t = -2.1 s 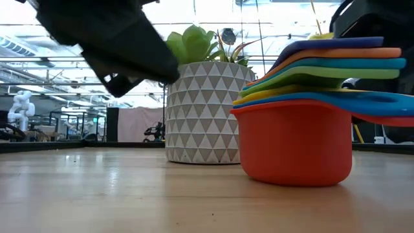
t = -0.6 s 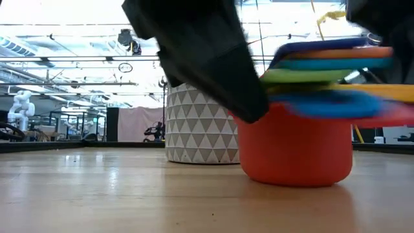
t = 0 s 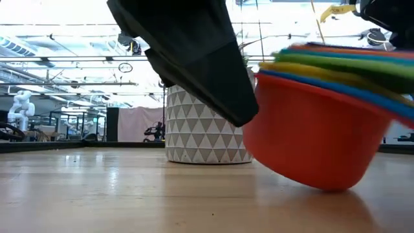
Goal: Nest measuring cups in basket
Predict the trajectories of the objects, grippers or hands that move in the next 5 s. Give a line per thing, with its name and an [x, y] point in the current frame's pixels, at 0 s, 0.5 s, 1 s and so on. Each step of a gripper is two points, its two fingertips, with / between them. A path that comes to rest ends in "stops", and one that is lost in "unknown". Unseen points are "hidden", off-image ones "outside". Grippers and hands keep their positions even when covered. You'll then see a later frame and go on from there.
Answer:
stack of colourful measuring cups: [331, 115] [343, 110] [343, 110] [343, 110] [343, 110] [342, 110] [338, 109] [314, 109] [296, 120] [292, 120] [290, 120]
robot's left gripper: [245, 120]/[248, 116] [240, 123]/[242, 120] [233, 122]/[234, 117] [253, 69]/[255, 50] outside [268, 28]/[271, 8] [267, 30]/[270, 10] [282, 16]/outside [283, 15]/outside [277, 0]/outside [238, 20]/outside
robot's right gripper: outside [406, 80]/[406, 80] [372, 120]/[372, 120] [365, 159]/[365, 159] [349, 100]/[349, 100] [376, 27]/[376, 27] [329, 62]/[329, 62] [300, 87]/[300, 87] [282, 51]/[282, 51] [286, 65]/[286, 65] [322, 90]/[322, 90]

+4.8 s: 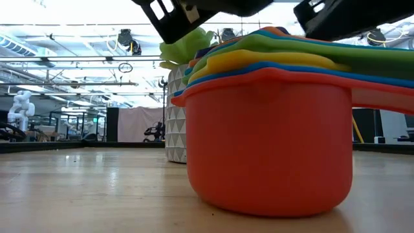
stack of colourful measuring cups: [290, 120] [290, 120] [290, 120] [291, 120] [294, 116] [297, 114] [299, 113] [301, 113] [301, 113] [309, 110] [309, 110]
robot's left gripper: outside [235, 19]/outside [256, 5]/outside [266, 13]/outside [234, 65]/[230, 55] [183, 115]/[177, 114] [192, 44]/[180, 26] [238, 23]/[232, 2] [244, 29]/[240, 12] [241, 33]/[236, 15] [165, 88]/[154, 77]
robot's right gripper: [308, 47]/[308, 47] [344, 114]/[344, 114] [340, 128]/[340, 128] [376, 115]/[376, 115] outside outside [330, 44]/[330, 44] [320, 119]/[320, 119] [318, 126]/[318, 126] [320, 120]/[320, 120] [375, 126]/[375, 126]

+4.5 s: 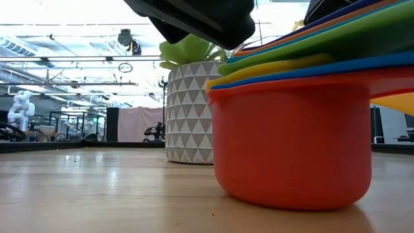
stack of colourful measuring cups: [309, 110] [309, 110] [309, 110] [309, 110] [309, 110] [309, 110] [310, 110] [331, 116] [321, 118] [301, 118] [294, 117]
robot's left gripper: [241, 33]/[236, 15] [165, 88]/[154, 77] [190, 61]/[179, 42] outside outside [261, 45]/[260, 43] [319, 139]/[320, 140] [374, 122]/[376, 122] [412, 109]/outside [395, 115]/[398, 114] [392, 115]/[395, 115]
robot's right gripper: [320, 120]/[320, 120] [375, 126]/[375, 126] [362, 127]/[362, 127] [360, 125]/[360, 125] [363, 125]/[363, 125] [366, 124]/[366, 124] [385, 132]/[385, 132] outside [395, 154]/[395, 154] [381, 145]/[381, 145] [381, 136]/[381, 136]

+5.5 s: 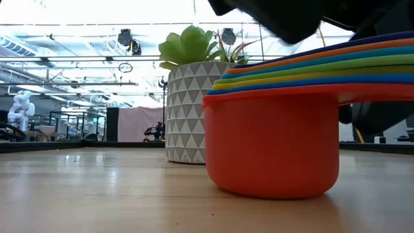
robot's left gripper: [301, 24]/[302, 22] [155, 85]/[153, 85] [180, 48]/[178, 48] [161, 57]/[160, 57] outside outside outside [116, 22]/[115, 21] [117, 44]/[116, 43] [126, 60]/[125, 60] [127, 41]/[123, 38]
robot's right gripper: [361, 141]/[361, 141] [360, 86]/[360, 86] [359, 60]/[359, 60] [332, 30]/[332, 30] [367, 24]/[346, 38] outside outside outside outside outside/[385, 21] outside

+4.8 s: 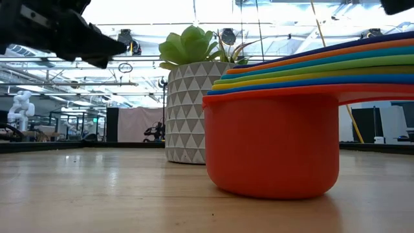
stack of colourful measuring cups: [294, 116] [294, 116] [294, 116] [294, 116] [294, 116] [294, 116] [292, 117] [288, 119] [283, 120] [270, 118] [243, 112]
robot's left gripper: [126, 50]/[125, 49] [130, 45]/[124, 39] [129, 52]/[121, 48] [127, 58]/[119, 54] [126, 60]/[118, 56] stops
robot's right gripper: outside/[411, 24] outside [404, 4]/[397, 57] outside outside [387, 172]/outside [384, 177]/outside [365, 176]/[391, 186] [356, 176]/[380, 185] [357, 176]/[379, 184] [330, 155]/[345, 169]

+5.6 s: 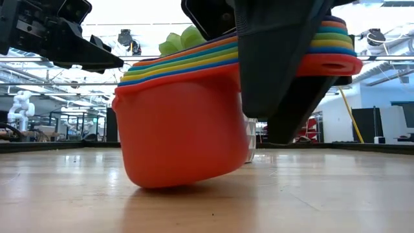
stack of colourful measuring cups: [210, 104] [213, 115] [213, 125] [210, 125] [205, 127] [197, 126] [190, 125] [184, 125] [183, 123] [184, 116] [206, 109]
robot's left gripper: [123, 63]/[114, 60] [123, 64]/[114, 60] [121, 64]/[112, 61] [121, 66]/[111, 62] [121, 66]/[111, 62] [121, 66]/[111, 62] [120, 67]/[111, 63] [119, 70]/[110, 66] stops
robot's right gripper: [253, 131]/[275, 153] [263, 148]/[282, 161] [254, 150]/[283, 162] [243, 148]/[261, 157] [239, 149]/[252, 153] [239, 149]/[249, 152] [234, 147]/[244, 151] [231, 146]/[241, 150] [224, 116]/[234, 124] [226, 128]/[236, 136] [234, 149]/[236, 150]

